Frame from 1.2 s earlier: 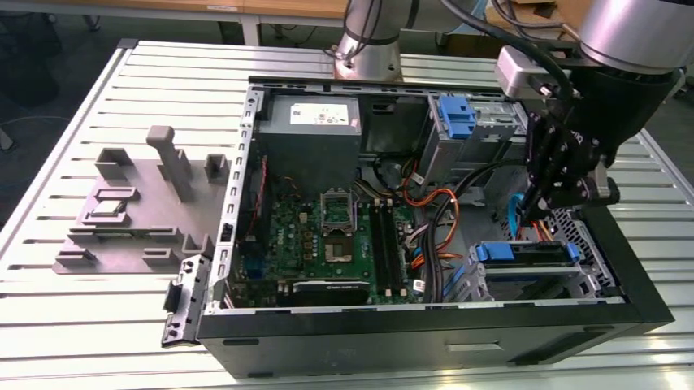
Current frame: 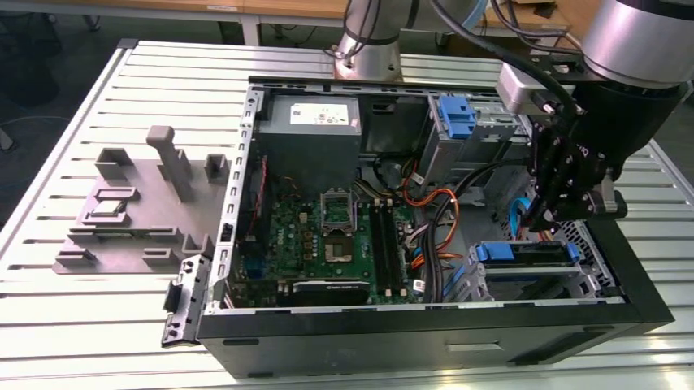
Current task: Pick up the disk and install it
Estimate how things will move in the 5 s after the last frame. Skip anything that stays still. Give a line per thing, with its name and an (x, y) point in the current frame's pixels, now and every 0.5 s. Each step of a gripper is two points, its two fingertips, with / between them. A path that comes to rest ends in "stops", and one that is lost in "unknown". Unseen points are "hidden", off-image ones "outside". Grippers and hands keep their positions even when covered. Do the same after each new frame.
gripper: (535, 219)/(538, 227) (535, 220)/(538, 227) (535, 221)/(538, 226) (535, 224)/(537, 229) (535, 228)/(537, 233) (534, 232)/(536, 237) stops

